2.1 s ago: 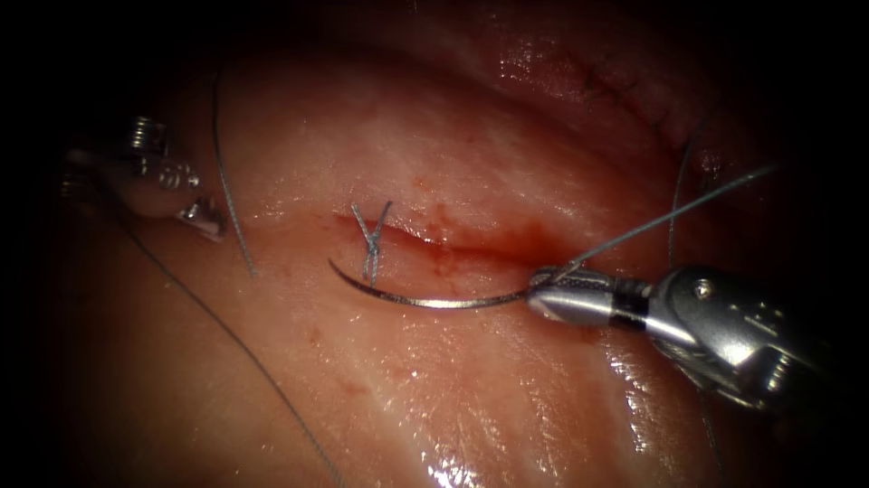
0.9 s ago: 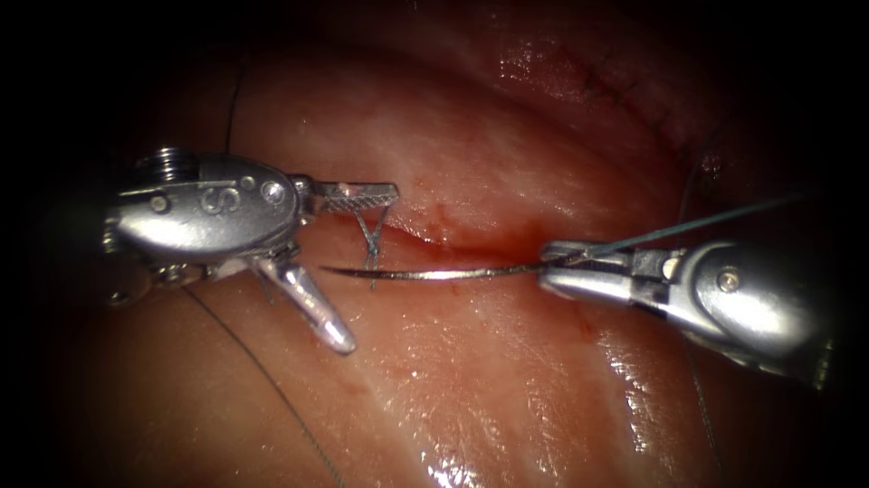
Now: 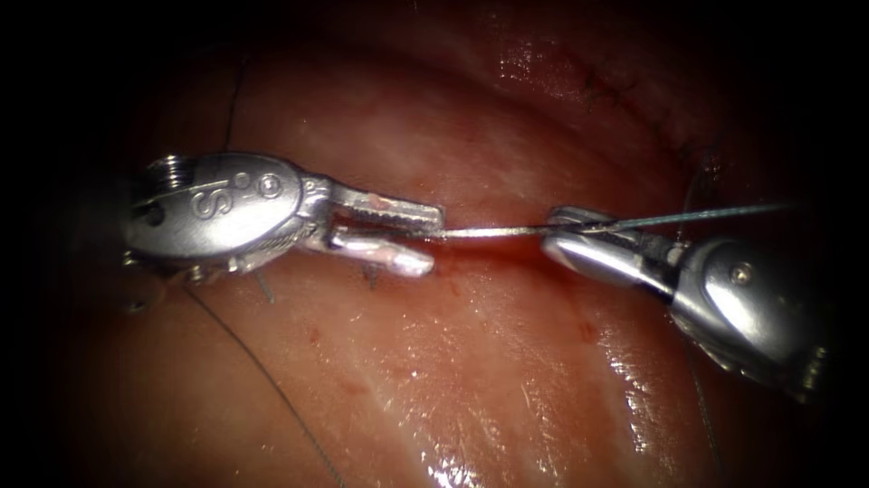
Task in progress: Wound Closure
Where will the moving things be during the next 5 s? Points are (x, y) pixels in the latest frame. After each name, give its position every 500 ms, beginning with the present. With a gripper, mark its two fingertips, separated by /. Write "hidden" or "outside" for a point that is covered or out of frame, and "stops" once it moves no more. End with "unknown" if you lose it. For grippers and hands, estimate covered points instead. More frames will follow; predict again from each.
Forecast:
curved suture needle: (472, 232) (456, 236) (432, 182) (453, 227) (441, 228) (437, 224) (433, 223) (428, 221) (467, 209) (535, 188) (539, 184)
blue-green suture thread: (698, 230) (687, 244) (672, 163) (672, 183) (670, 184) (668, 182) (671, 185) (674, 188) (672, 188) (668, 184) (660, 172)
left gripper: (443, 218)/(430, 267) (420, 214)/(413, 247) (402, 176)/(406, 209) (418, 230)/(423, 262) (407, 233)/(412, 263) (403, 229)/(409, 259) (397, 226)/(404, 257) (390, 222)/(399, 254) (382, 220)/(389, 298) (375, 217)/(376, 373) (420, 254)/(418, 364)
right gripper: (543, 244)/(550, 216) (524, 256)/(532, 229) (486, 253)/(535, 165) (460, 179)/(515, 125) (430, 210)/(487, 157) (407, 211)/(463, 163) (413, 197)/(454, 163) (424, 182)/(448, 164) (473, 162)/(487, 149) (545, 138)/(558, 123) (541, 126)/(551, 102)

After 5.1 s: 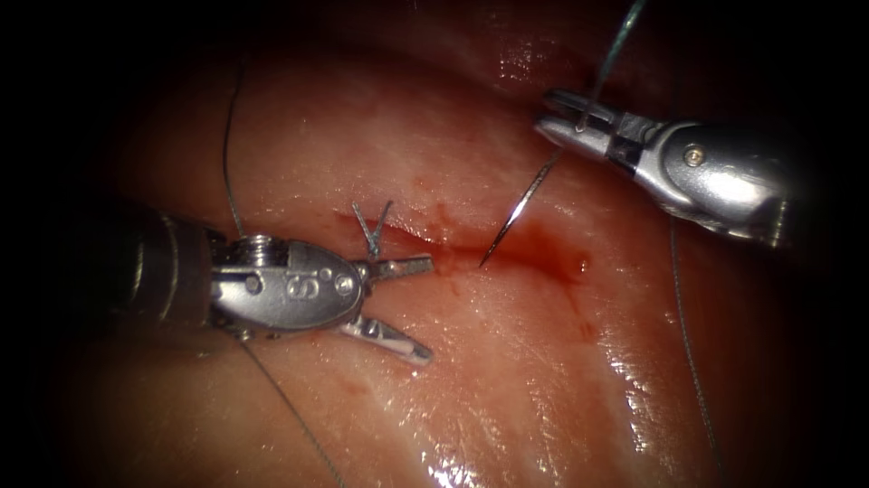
curved suture needle: (536, 184) (483, 191) (471, 190) (468, 183) (480, 188) (491, 193) (498, 196) (491, 193) (483, 190) (481, 190) (490, 186)
blue-green suture thread: (659, 169) (623, 156) (582, 176) (574, 197) (566, 232) (557, 267) (552, 294) (561, 288) (570, 282) (563, 279) (565, 271)
left gripper: (432, 263)/(429, 358) (444, 282)/(440, 366) (447, 289)/(443, 367) (440, 287)/(437, 367) (436, 287)/(432, 366) stops
right gripper: (536, 125)/(546, 98) (487, 118)/(496, 91) (463, 118)/(470, 96) (452, 122)/(459, 102) (457, 138)/(464, 118) (462, 155)/(469, 135) (466, 168)/(473, 148) (468, 168)/(475, 148) (470, 168)/(478, 148) (466, 168)/(474, 148) (475, 163)/(483, 142)

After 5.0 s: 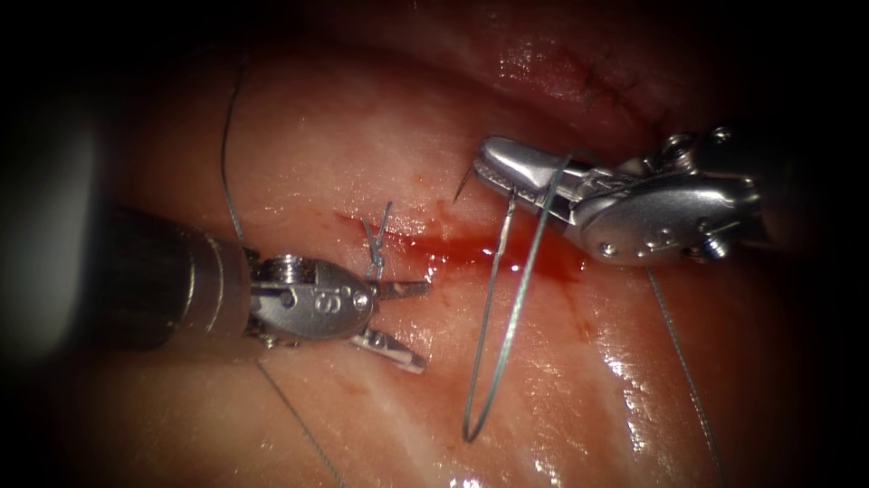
curved suture needle: (490, 186) (484, 191) (475, 213) (466, 237) (457, 254) (457, 251) (462, 226) (473, 190) (480, 167) (481, 157) (478, 147)
blue-green suture thread: (565, 271) (557, 276) (546, 288) (531, 299) (519, 307) (521, 304) (535, 275) (570, 239) (591, 216) (598, 204) (600, 188)
right gripper: (475, 163)/(483, 142) (467, 170)/(474, 150) (456, 190)/(462, 170) (444, 210)/(449, 191) (435, 230)/(440, 210) (434, 227)/(439, 207) (438, 204)/(445, 182) (449, 170)/(457, 148) (458, 152)/(467, 128) (461, 143)/(468, 119) (462, 131)/(469, 108)

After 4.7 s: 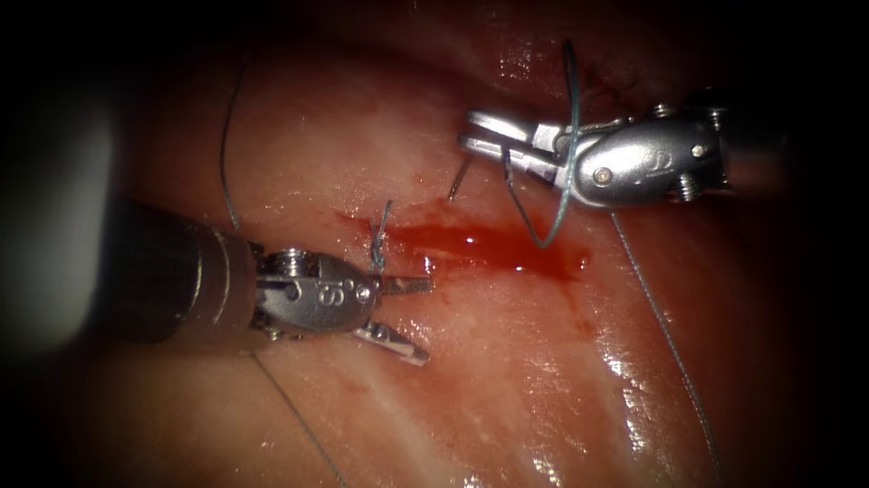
curved suture needle: (481, 155) (477, 142) (471, 140) (466, 130) (460, 130) (457, 136) (455, 142) (447, 183) (437, 233) (430, 269) (437, 249)
blue-green suture thread: (599, 199) (600, 180) (600, 171) (602, 169) (597, 171) (593, 174) (591, 176) (580, 177) (567, 178) (558, 179) (566, 182)
left gripper: (432, 283)/(426, 359) (429, 285)/(424, 359) (428, 285)/(422, 359) (428, 285)/(422, 359) (428, 285)/(422, 360) (427, 285)/(422, 361) (426, 286)/(421, 361) (426, 286)/(419, 361) (424, 287)/(417, 362) (422, 285)/(414, 362) (415, 276)/(407, 364)
right gripper: (460, 140)/(467, 117) (463, 126)/(470, 102) (459, 121)/(467, 95) (452, 100)/(458, 79) (440, 101)/(444, 81) (434, 107)/(438, 88) (434, 113)/(437, 95) (426, 153)/(427, 129) (415, 203)/(414, 169) (417, 241)/(413, 199) (471, 233)/(464, 186)

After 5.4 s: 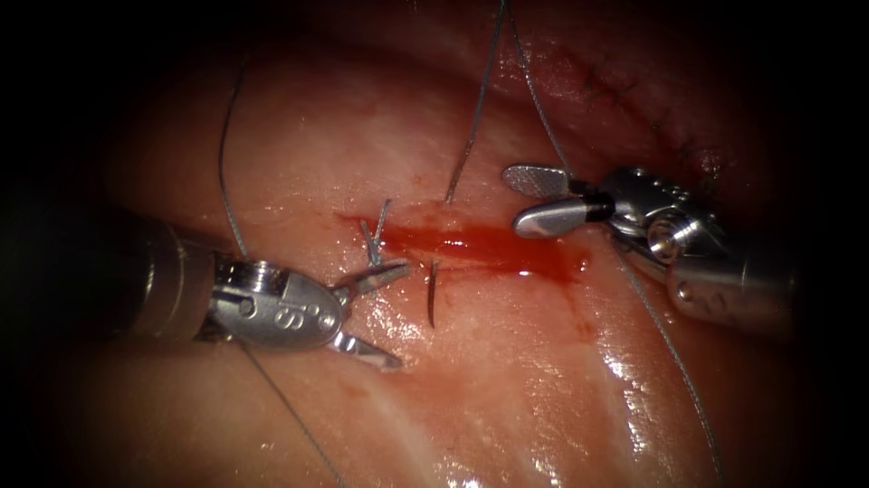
curved suture needle: (443, 233) (444, 231) (442, 239) (435, 289) (431, 294) (430, 254) (429, 214) (439, 226) (448, 248) (458, 253) (461, 256)
blue-green suture thread: (573, 184) (576, 185) (574, 185) (575, 192) (570, 197) (559, 197) (548, 197) (539, 195) stops
left gripper: (409, 268)/(401, 365) (448, 259)/(436, 345) (465, 278)/(458, 326) (463, 350)/(456, 378) (464, 362)/(454, 393) (467, 319)/(459, 352) (470, 276)/(464, 311) (484, 291)/(480, 319) (495, 317)/(490, 344) (505, 327)/(500, 352) (506, 332)/(500, 355)
right gripper: (515, 226)/(504, 175) (523, 239)/(511, 186) (530, 247)/(517, 194) (531, 265)/(517, 210) (535, 281)/(521, 227) (544, 291)/(529, 238) (553, 301)/(537, 250) (518, 263)/(517, 225) (462, 222)/(481, 188) (431, 227)/(455, 188) (422, 223)/(436, 198)

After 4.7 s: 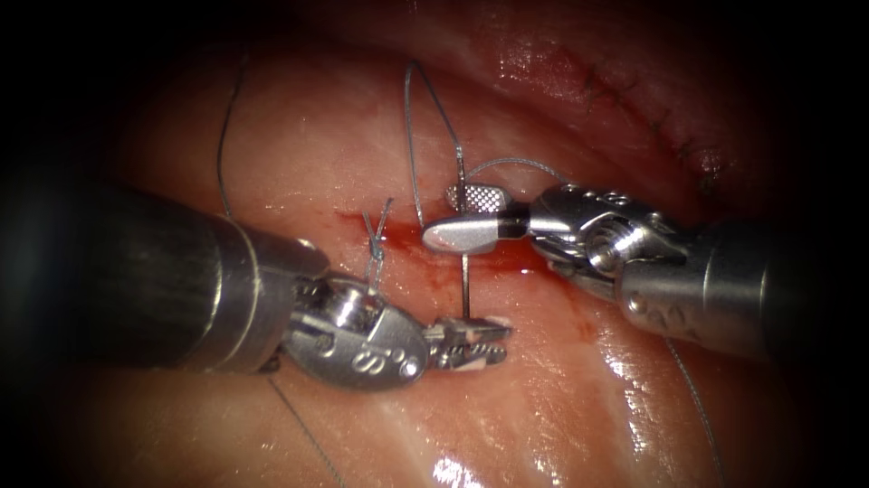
curved suture needle: (464, 255) (459, 258) (491, 242) (496, 236) (474, 220) (458, 205) (458, 199) (458, 194) (452, 194) (445, 197) (441, 198)
blue-green suture thread: (543, 190) (540, 188) (544, 186) (538, 189) (529, 195) (524, 201) (526, 205) (528, 209) (526, 212) stops
left gripper: (511, 331)/(505, 354) (502, 332)/(497, 357) (437, 282)/(403, 426) (420, 266)/(406, 324) (428, 247)/(423, 266) (436, 230)/(432, 240) (440, 221)/(436, 231) (443, 212)/(439, 221) (439, 216)/(434, 226) (432, 224)/(428, 234) (428, 229)/(424, 239)
right gripper: (424, 237)/(447, 195) (421, 213)/(429, 201) (456, 187)/(462, 172) (466, 165)/(474, 140) (437, 154)/(446, 127) (413, 147)/(422, 122) (411, 144)/(418, 121) (408, 142)/(414, 121) (403, 147)/(409, 127) (398, 154)/(404, 134) (395, 159)/(401, 138)

